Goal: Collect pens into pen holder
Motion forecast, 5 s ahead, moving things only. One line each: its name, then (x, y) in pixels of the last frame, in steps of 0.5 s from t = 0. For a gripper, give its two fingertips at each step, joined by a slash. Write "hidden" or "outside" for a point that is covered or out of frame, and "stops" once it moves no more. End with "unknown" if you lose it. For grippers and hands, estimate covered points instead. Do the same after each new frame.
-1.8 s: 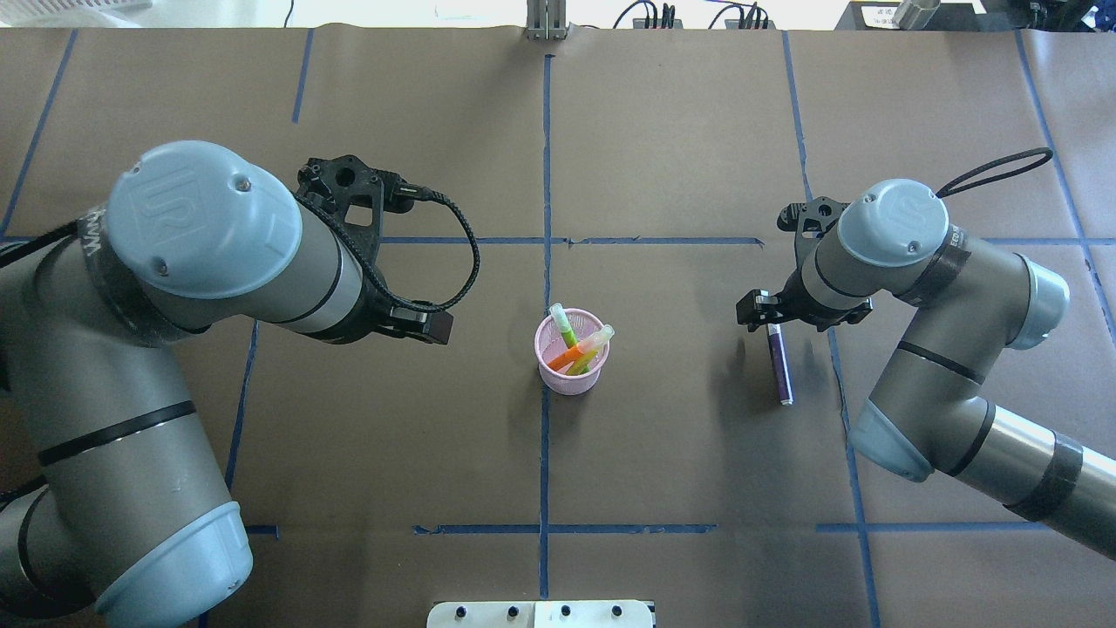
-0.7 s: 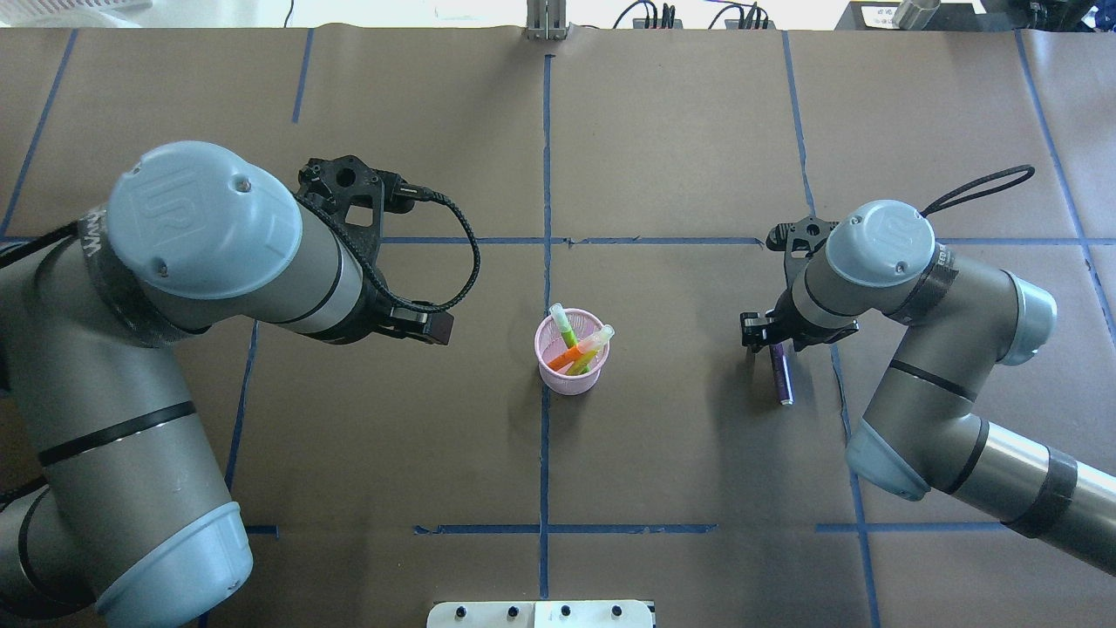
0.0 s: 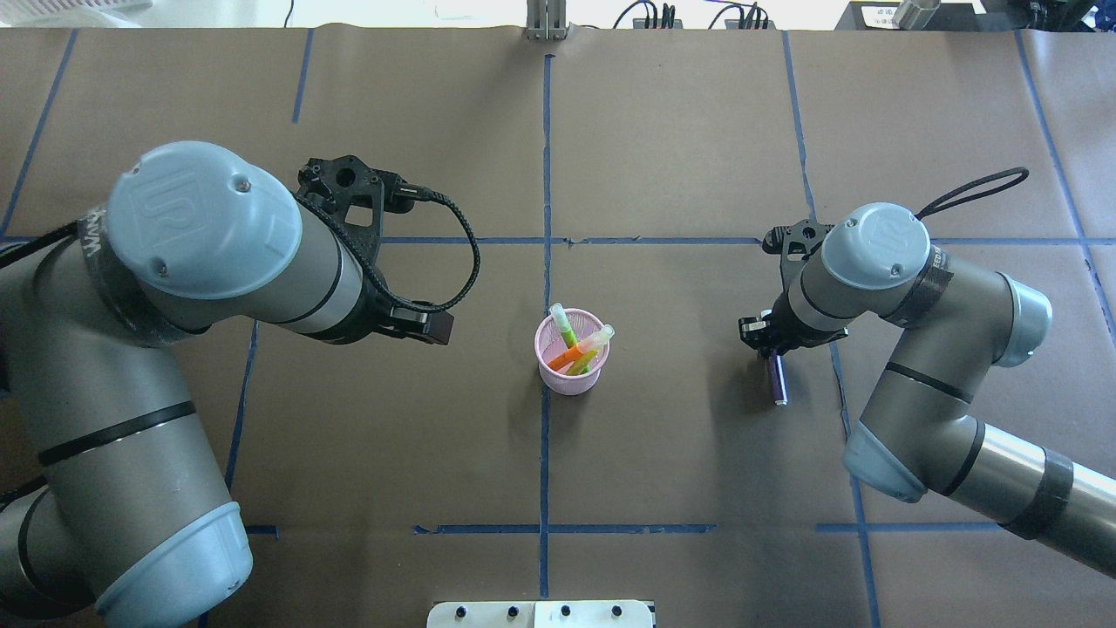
purple highlighter pen: (774, 358) (759, 347) (740, 281) (677, 257) (615, 263) (597, 287) (588, 307) (575, 326) hidden hidden hidden
robot's right gripper: (763, 350)/(779, 349) (751, 336)/(762, 335) (730, 271)/(743, 271) (673, 243)/(686, 246) (613, 250)/(626, 254) (593, 274)/(607, 277) (586, 293)/(599, 295) (574, 309)/(590, 311) (538, 305)/(591, 316) (527, 289)/(601, 306) (590, 291)/(665, 299)

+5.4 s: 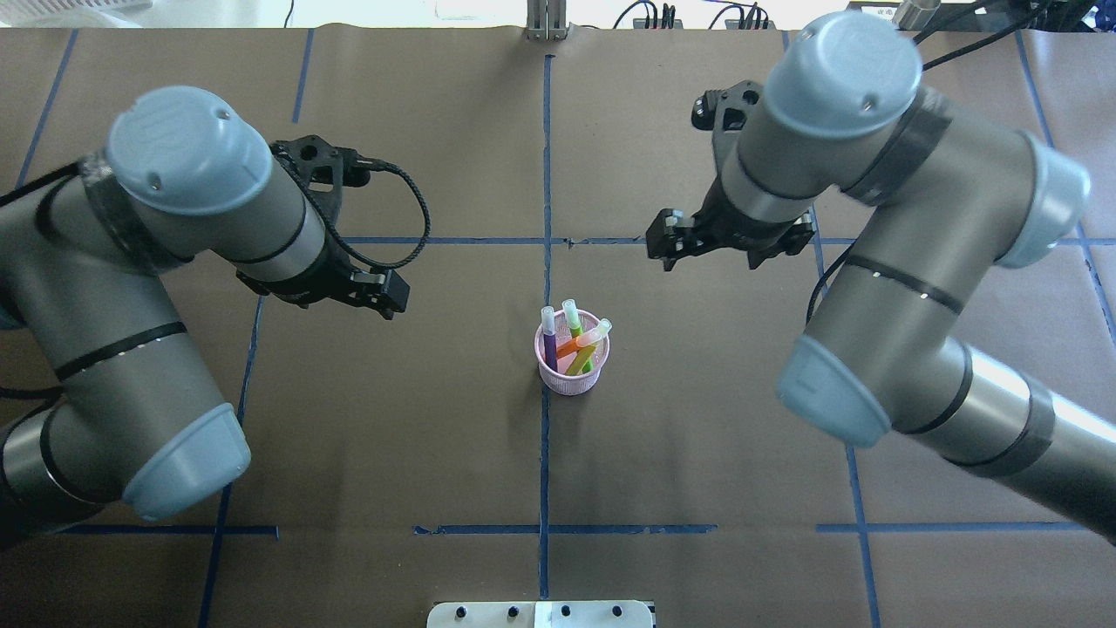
robot's left gripper: (310, 300)/(386, 310) (165, 245)/(241, 259) outside/(20, 218) outside outside outside outside outside stops
robot's right gripper: (667, 265)/(744, 263) (802, 236)/(876, 222) (1023, 231)/(1088, 202) outside outside outside outside outside outside stops

